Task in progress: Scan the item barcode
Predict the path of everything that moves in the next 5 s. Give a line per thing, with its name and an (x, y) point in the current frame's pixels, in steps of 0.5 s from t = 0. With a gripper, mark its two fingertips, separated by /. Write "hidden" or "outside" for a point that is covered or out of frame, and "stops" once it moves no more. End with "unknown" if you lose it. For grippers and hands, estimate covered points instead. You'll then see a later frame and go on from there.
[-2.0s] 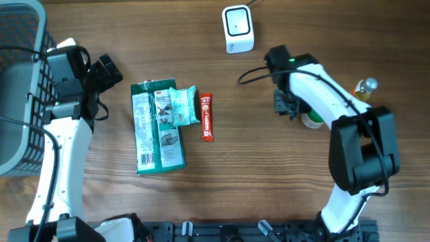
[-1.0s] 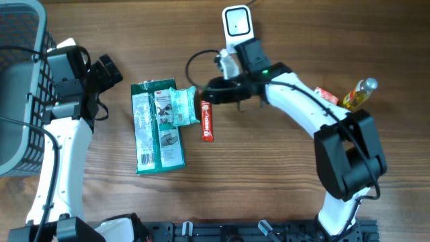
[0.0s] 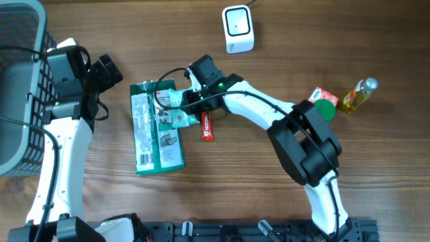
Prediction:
small teal packet: (183, 108) (223, 92) (242, 104) (243, 110) (242, 110) (241, 110) (241, 110) (242, 110) (241, 111) (237, 114) (238, 113)
right gripper: (184, 99)/(186, 110) (224, 84)/(225, 91) (236, 95)/(237, 100) (239, 108)/(240, 112) (238, 118)/(240, 122) (239, 118)/(240, 124) (248, 101)/(248, 114) (257, 85)/(255, 104) (254, 99)/(254, 120) (232, 106)/(232, 124) (239, 104)/(240, 114)

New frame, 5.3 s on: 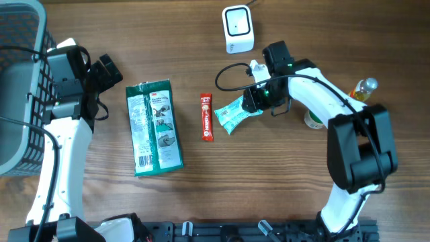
small teal packet: (238, 113) (237, 115) (243, 92) (253, 45) (254, 0) (254, 2) (253, 7) (246, 16) (249, 49) (258, 98) (262, 120)
right gripper: (243, 103)/(245, 109) (241, 108)/(244, 113) (253, 87)/(255, 91) (267, 42)/(269, 46) (256, 5)/(259, 9) (256, 7)/(262, 11) (253, 7)/(259, 11) (244, 17)/(250, 20) (246, 46)/(252, 50) (255, 89)/(261, 93) (249, 101)/(254, 111)

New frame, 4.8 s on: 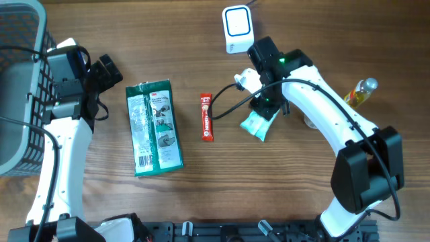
small teal packet: (261, 121) (264, 119) (288, 119) (291, 118) (295, 118) stops
red stick sachet: (207, 117) (207, 117) (207, 117) (207, 117) (207, 117) hidden hidden (212, 114) (216, 101) (220, 88) (222, 92)
right gripper: (259, 112)/(265, 117) (234, 84)/(237, 103) (271, 126)/(279, 120) (239, 127)/(250, 125) (207, 128)/(220, 129) (203, 131)/(212, 132) (204, 132)/(210, 132) (207, 125)/(212, 128) (215, 111)/(218, 114) (223, 97)/(225, 99) (225, 99)/(226, 102)

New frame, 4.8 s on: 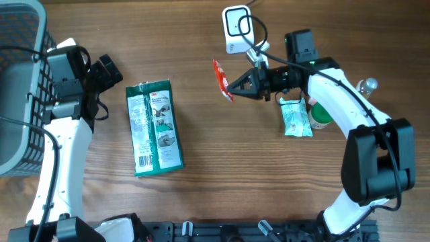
red stick sachet: (222, 80) (230, 104) (228, 110) (226, 114) (225, 114) (220, 117) (214, 125) (210, 130) (208, 130) (207, 130) (205, 109)
right gripper: (228, 88)/(228, 91) (232, 108)/(232, 112) (228, 112)/(228, 117) (224, 117)/(226, 121) (220, 124)/(226, 125) (219, 124)/(224, 127) (221, 116)/(222, 122) (220, 128)/(224, 136) (213, 145)/(223, 155) (212, 142)/(220, 151) (215, 125)/(219, 131)

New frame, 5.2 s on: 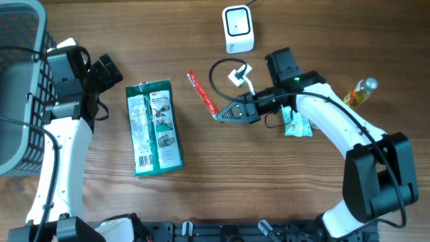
red stick sachet: (203, 95) (228, 71) (276, 75) (265, 59) (254, 43) (243, 27) (265, 51) (304, 109) (304, 114) stops
right gripper: (216, 116)/(217, 119) (237, 97)/(239, 100) (277, 107)/(278, 111) (267, 84)/(269, 87) (256, 61)/(259, 63) (246, 38)/(250, 39) (266, 62)/(270, 63) (298, 116)/(306, 115) (270, 110)/(284, 113) (188, 91)/(194, 113) (172, 103)/(180, 126)

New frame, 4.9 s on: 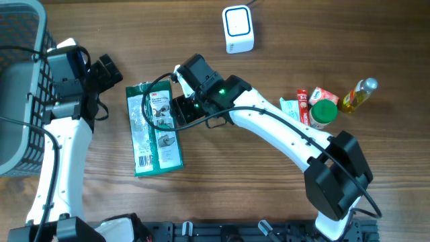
green 3M package: (155, 128) (155, 128) (155, 128) (155, 128) (155, 128) (155, 128) (177, 119) (202, 110) stops
right gripper: (172, 102)/(180, 125) (174, 106)/(180, 128) (178, 108)/(183, 128) (186, 104)/(190, 124) (186, 105)/(190, 125) (154, 128)/(163, 145) (168, 115)/(176, 132) (190, 93)/(196, 113) (188, 107)/(192, 129) (193, 115)/(195, 135) (195, 119)/(198, 139)

